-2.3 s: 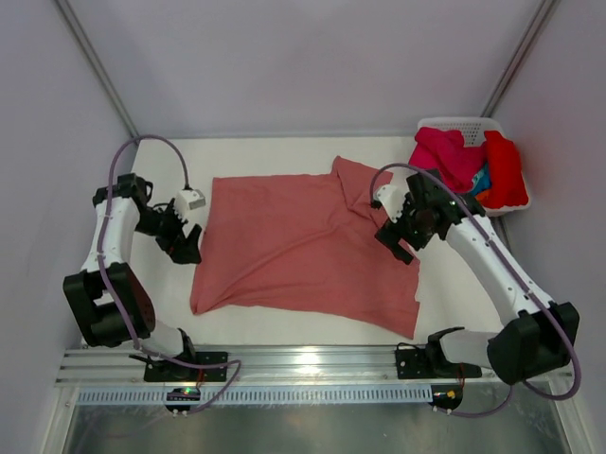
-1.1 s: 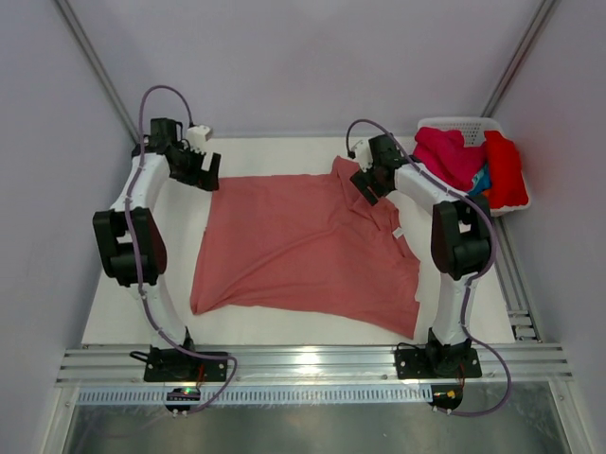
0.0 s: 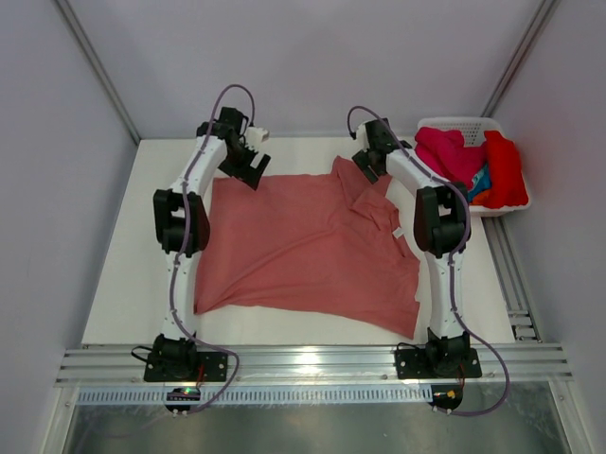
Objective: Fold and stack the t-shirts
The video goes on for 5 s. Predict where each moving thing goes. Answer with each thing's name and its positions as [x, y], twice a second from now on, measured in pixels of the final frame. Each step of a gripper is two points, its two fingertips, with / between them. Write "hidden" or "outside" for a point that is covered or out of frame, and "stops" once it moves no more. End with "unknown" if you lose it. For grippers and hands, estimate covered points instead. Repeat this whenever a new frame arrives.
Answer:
salmon red t-shirt: [313, 246] [313, 246] [312, 242] [309, 235] [307, 227] [306, 225] [306, 225] [306, 225] [305, 223] [304, 218] [315, 219]
robot's left gripper: [234, 176]/[257, 189] [265, 187]/[286, 202] [257, 190]/[279, 204] [250, 172]/[273, 187] [249, 174]/[273, 187] [229, 147]/[257, 158] [179, 185]/[209, 189] [196, 210]/[224, 215] [191, 213]/[219, 220] [184, 197]/[212, 207] [195, 222]/[222, 228]
robot's right gripper: [376, 176]/[396, 161] [374, 183]/[394, 168] [375, 182]/[395, 165] [383, 168]/[401, 147] [392, 150]/[405, 129] [394, 125]/[420, 107] [382, 218]/[404, 200] [381, 229]/[402, 212] [387, 232]/[408, 214] [393, 230]/[413, 211] [409, 217]/[429, 198]

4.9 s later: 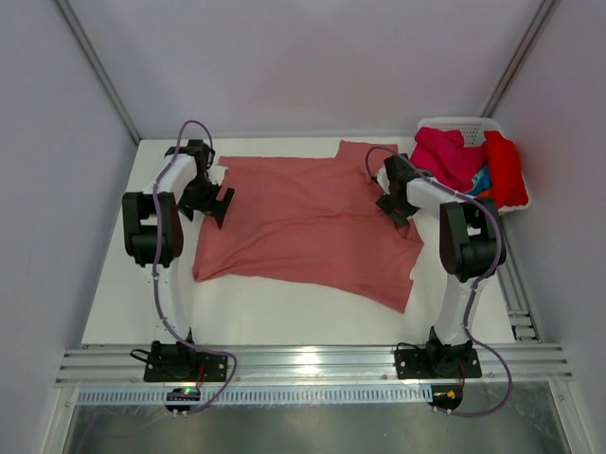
robot's left gripper: [194, 221]/[221, 227] [198, 217]/[225, 222] [207, 188]/[233, 191] [217, 200]/[237, 201] [226, 200]/[226, 200] [211, 181]/[211, 181] [197, 194]/[223, 195] [200, 216]/[224, 212] [206, 227]/[227, 223] [203, 244]/[224, 241] [214, 252]/[216, 252]
robot's right gripper: [408, 221]/[428, 202] [404, 208]/[425, 190] [377, 187]/[398, 169] [379, 207]/[399, 189] [385, 225]/[405, 207] [391, 228]/[411, 209] [396, 220]/[417, 200] [385, 243]/[406, 225] [389, 262]/[409, 244] [400, 278]/[420, 260] [406, 274]/[407, 273]

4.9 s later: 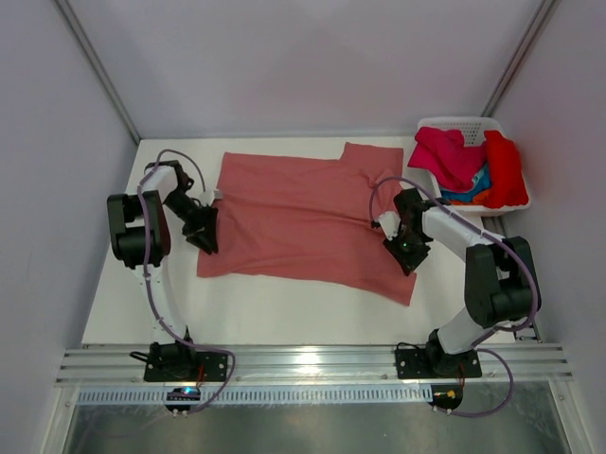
salmon red t-shirt: [316, 219] [316, 219] [316, 219] [316, 219] [316, 219] [315, 217] [308, 213] [295, 207] [287, 208] [295, 220] [300, 226]
robot's left gripper: [212, 253]/[218, 252] [215, 227]/[215, 227] [195, 179]/[219, 183] [223, 177]/[247, 183] [230, 178]/[254, 185] [240, 173]/[264, 183] [228, 162]/[254, 172] [201, 167]/[228, 172] [186, 173]/[214, 178] [179, 188]/[208, 192] [176, 192]/[206, 196]
robot's right gripper: [406, 274]/[409, 271] [404, 262]/[404, 262] [382, 177]/[403, 162] [372, 172]/[392, 156] [357, 180]/[375, 162] [343, 190]/[361, 172] [350, 207]/[369, 189] [357, 213]/[376, 195] [365, 217]/[385, 200] [383, 238]/[404, 219] [393, 254]/[414, 235]

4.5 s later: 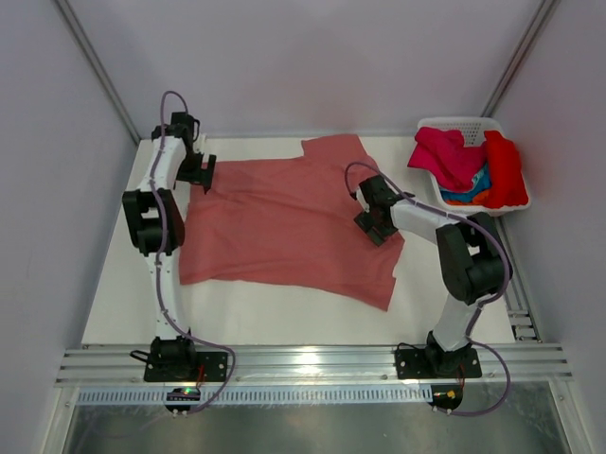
salmon red t-shirt: [296, 221] [301, 227] [305, 233] [305, 233] [305, 235] [306, 240] [309, 245] stops
robot's left gripper: [177, 189]/[206, 193] [178, 193]/[207, 196] [213, 205]/[237, 211] [224, 208]/[248, 214] [217, 226]/[241, 235] [212, 246]/[238, 255] [212, 227]/[238, 236] [217, 178]/[243, 187] [202, 186]/[230, 190] [205, 189]/[232, 191] [211, 189]/[234, 190]
robot's right gripper: [384, 239]/[405, 221] [392, 253]/[414, 235] [365, 193]/[386, 176] [358, 193]/[378, 176] [360, 195]/[380, 178] [369, 208]/[391, 193] [373, 205]/[395, 188] [371, 164]/[393, 146] [370, 179]/[392, 162] [369, 180]/[391, 164] [370, 183]/[377, 177]

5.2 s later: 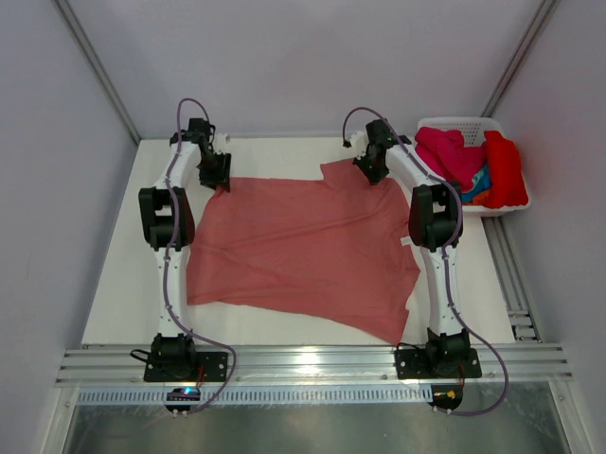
salmon red t-shirt: [310, 247] [310, 247] [307, 252] [303, 264] [304, 267] [304, 267] [304, 267] [304, 267] [304, 267] [303, 261] [296, 224]
robot's left gripper: [219, 190]/[230, 190] [226, 186]/[227, 186] [217, 176]/[218, 176] [218, 193]/[218, 194] [220, 199]/[220, 199] [220, 201]/[220, 201] [221, 202]/[221, 202] [223, 202]/[223, 202] [224, 208]/[224, 208] [222, 208]/[222, 208] [208, 157]/[209, 157]
robot's right gripper: [370, 183]/[371, 182] [371, 181]/[371, 181] [377, 159]/[377, 159] [383, 236]/[383, 236] [372, 224]/[385, 210] [367, 232]/[380, 220] [367, 236]/[379, 225] [377, 240]/[378, 239] [376, 224]/[376, 224] [384, 231]/[384, 231] [386, 142]/[386, 142]

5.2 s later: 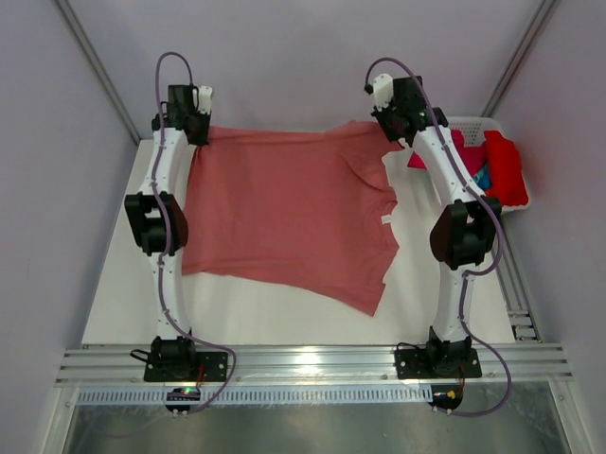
salmon red t-shirt: [292, 209] [284, 165] [280, 134] [294, 163] [307, 193] [343, 319] [305, 286] [298, 259] [292, 230] [290, 203] [290, 210]
robot's left gripper: [203, 141]/[203, 141] [193, 102]/[193, 102] [160, 53]/[160, 53] [129, 67]/[129, 67] [126, 150]/[127, 150] [105, 266]/[105, 266] [162, 201]/[162, 201] [193, 175]/[194, 175] [199, 151]/[200, 151] [200, 127]/[200, 127] [172, 136]/[193, 142]
robot's right gripper: [390, 130]/[390, 130] [402, 92]/[402, 92] [434, 51]/[434, 51] [489, 48]/[489, 48] [549, 125]/[549, 125] outside [491, 161]/[491, 161] [404, 157]/[404, 157] [388, 149]/[388, 149] [392, 126]/[392, 126] [372, 184]/[388, 167]

